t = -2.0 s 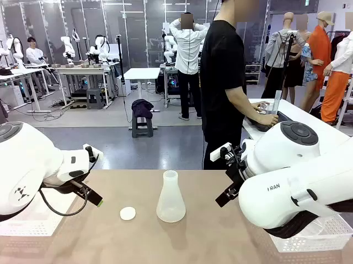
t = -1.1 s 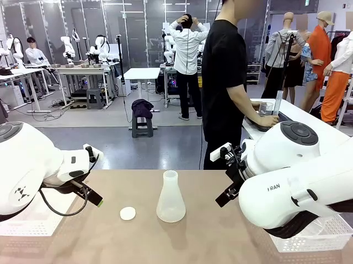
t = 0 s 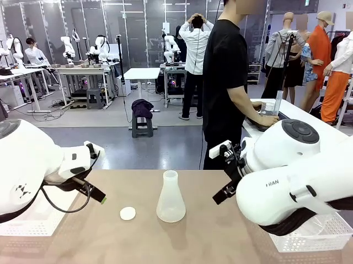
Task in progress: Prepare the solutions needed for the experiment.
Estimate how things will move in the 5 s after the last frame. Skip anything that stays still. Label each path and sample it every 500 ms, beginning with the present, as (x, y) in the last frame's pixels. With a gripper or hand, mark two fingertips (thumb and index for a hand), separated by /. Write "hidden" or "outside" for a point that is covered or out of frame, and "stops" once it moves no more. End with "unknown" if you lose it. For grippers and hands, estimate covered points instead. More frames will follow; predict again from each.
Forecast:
plastic graduated cylinder: (276, 108) (277, 108) (272, 108) (253, 103) (217, 102) (175, 105) (156, 108) (152, 115) (149, 124) (140, 133) (134, 138)
clear plastic beaker with handle: (268, 111) (268, 111) (265, 109) (260, 107) (247, 103) (212, 105) (194, 107) (193, 114) (195, 124) (187, 131) (183, 134)
hand on the left: (275, 116)/(279, 118) (275, 116)/(279, 118) (270, 116)/(274, 119) (252, 111)/(255, 116) (218, 110)/(220, 116) (179, 109)/(177, 116) (161, 110)/(159, 118) (157, 118)/(154, 125) (155, 128)/(151, 134) (147, 138)/(143, 144) (140, 142)/(136, 147)
hand on the right: (260, 108)/(265, 103) (259, 108)/(265, 104) (257, 105)/(263, 103) (253, 100)/(259, 101) (241, 95)/(248, 97) (214, 96)/(219, 99) (201, 96)/(204, 100) (201, 102)/(204, 107) (204, 110)/(207, 115) (194, 114)/(198, 120) (189, 116)/(194, 123)
robot's left gripper: (105, 203)/(86, 191) (99, 165)/(79, 160) (91, 155)/(74, 160) (89, 153)/(73, 159) (88, 146)/(73, 162) (70, 133)/(66, 160) (64, 140)/(62, 168) stops
robot's right gripper: (237, 188)/(218, 202) (240, 161)/(217, 167) (245, 159)/(224, 154) (247, 159)/(225, 157) (235, 169)/(214, 161) (240, 163)/(232, 138) (252, 169)/(247, 142) (251, 169)/(246, 142) (254, 171)/(248, 146) (276, 178)/(262, 163) (284, 180)/(268, 167)

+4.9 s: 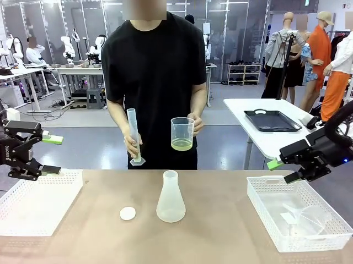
plastic graduated cylinder: (135, 137) (130, 138) (128, 139) (130, 141) (136, 143) (142, 145) (138, 148) stops
clear plastic beaker with handle: (183, 134) (184, 134) (183, 135) (186, 138) (194, 142) (200, 147) (197, 148) (196, 148) stops
hand on the left: (141, 142)/(137, 147) (137, 143)/(132, 147) (135, 144)/(130, 147) (137, 144)/(133, 148) (143, 145)/(138, 150) (150, 148)/(145, 153) (145, 151)/(140, 156) stops
hand on the right: (189, 116)/(194, 123) (189, 115)/(195, 122) (188, 116)/(194, 123) (191, 119)/(198, 126) (199, 122)/(206, 130) (205, 127)/(212, 134) (201, 128)/(209, 136) (200, 126)/(208, 135) (199, 126)/(207, 134) stops
robot's right gripper: (285, 181)/(269, 167) (280, 181)/(265, 166) (282, 188)/(266, 163) (282, 188)/(266, 163) (300, 190)/(281, 165) (313, 207)/(291, 181) (314, 207)/(292, 181) (321, 220)/(300, 194) (315, 218)/(297, 194) (306, 213)/(295, 198) (302, 210)/(299, 206)

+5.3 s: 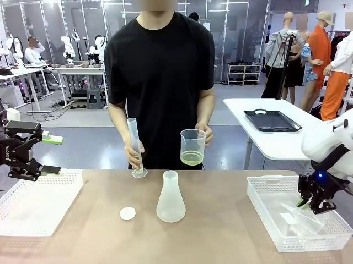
clear plastic funnel: (306, 218) (311, 207) (317, 191) (315, 172) (314, 167) (293, 151) (261, 133) (238, 131) (227, 130) (228, 130) (217, 138)
robot's right gripper: (302, 209)/(300, 207) (304, 203)/(302, 201) (311, 186)/(309, 185) (304, 162)/(302, 160) (306, 162)/(304, 161) (292, 145)/(290, 144) (255, 128)/(253, 128) (228, 129)/(226, 129) (218, 128)/(216, 128) (220, 127)/(218, 128) (211, 135)/(209, 135)

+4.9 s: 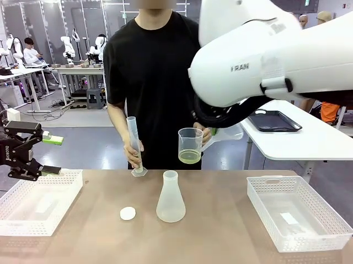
clear plastic funnel: (224, 133) (195, 151) (191, 151) (188, 151) (184, 154) (180, 157) (177, 160) (174, 163) (173, 165) stops
robot's right gripper: (217, 130)/(215, 131) (186, 150)/(184, 151) (182, 151)/(180, 152) (178, 152)/(176, 153) (173, 153)/(172, 155) (172, 159)/(170, 161) (167, 166)/(165, 167) (168, 169)/(165, 173) (170, 161)/(163, 169) (164, 150)/(156, 157) (163, 150)/(154, 157)

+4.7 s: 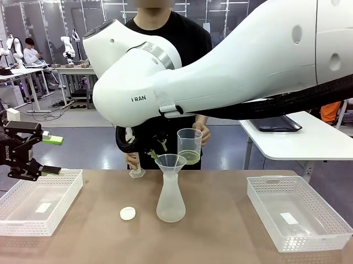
plastic graduated cylinder: (133, 148) (132, 148) (131, 147) (131, 147) (130, 146) (132, 144) (133, 145) (132, 144) (132, 143) stops
clear plastic beaker with handle: (189, 146) (189, 146) (189, 146) (188, 145) (190, 143) (196, 141) (198, 143) stops
hand on the left: (140, 152)/(136, 156) (139, 151)/(135, 156) (139, 151)/(135, 155) (138, 150)/(134, 155) (137, 147)/(132, 153) (136, 140)/(132, 153) (138, 139)/(131, 153) (140, 139)/(130, 151) (140, 138)/(129, 149) stops
hand on the right: (194, 125)/(202, 133) (194, 125)/(202, 133) (193, 125)/(201, 132) (193, 124)/(201, 132) (195, 122)/(202, 130) (200, 118)/(207, 126) (199, 120)/(206, 127) (195, 121)/(203, 128) (191, 122)/(200, 128) (188, 123)/(196, 128) (186, 123)/(194, 127)
robot's right gripper: (163, 149)/(155, 156) (163, 151)/(155, 157) (163, 151)/(155, 157) (171, 144)/(163, 151) (224, 129)/(214, 136) (276, 129)/(264, 135) (304, 147)/(291, 150) (307, 165)/(292, 165) (300, 167)/(286, 166) (274, 168)/(264, 160) (253, 160)/(248, 150)

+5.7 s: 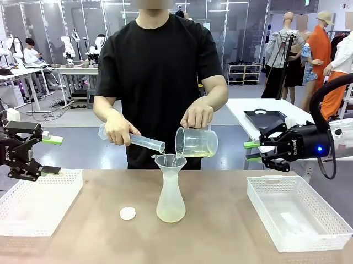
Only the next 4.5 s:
plastic graduated cylinder: (132, 139) (132, 138) (132, 137) (132, 136) (134, 133) (135, 132) (135, 135) (142, 133) (134, 135) (141, 133)
clear plastic beaker with handle: (196, 142) (196, 142) (195, 142) (193, 141) (189, 141) (186, 140) (189, 141) (191, 135) (200, 125) (202, 123)
hand on the left: (141, 135)/(129, 145) (141, 134)/(129, 144) (142, 133)/(129, 143) (143, 132)/(129, 141) (145, 131)/(130, 139) (147, 132)/(131, 137) (146, 134)/(130, 141) (146, 127)/(141, 142) (137, 134)/(135, 142) (142, 133)/(143, 139)
hand on the right: (183, 123)/(190, 127) (180, 124)/(187, 127) (177, 123)/(185, 127) (174, 125)/(181, 127) (170, 126)/(175, 128) (166, 128)/(170, 128) (169, 126)/(175, 127) (188, 112)/(195, 117) (196, 108)/(205, 112) (192, 108)/(203, 109)
robot's right gripper: (246, 157)/(244, 146) (246, 156)/(245, 145) (246, 157)/(244, 146) (246, 157)/(245, 146) (248, 161)/(245, 141) (252, 165)/(248, 136) (253, 166)/(248, 136) (253, 166)/(248, 136) (253, 166)/(248, 136) (246, 164)/(238, 135)

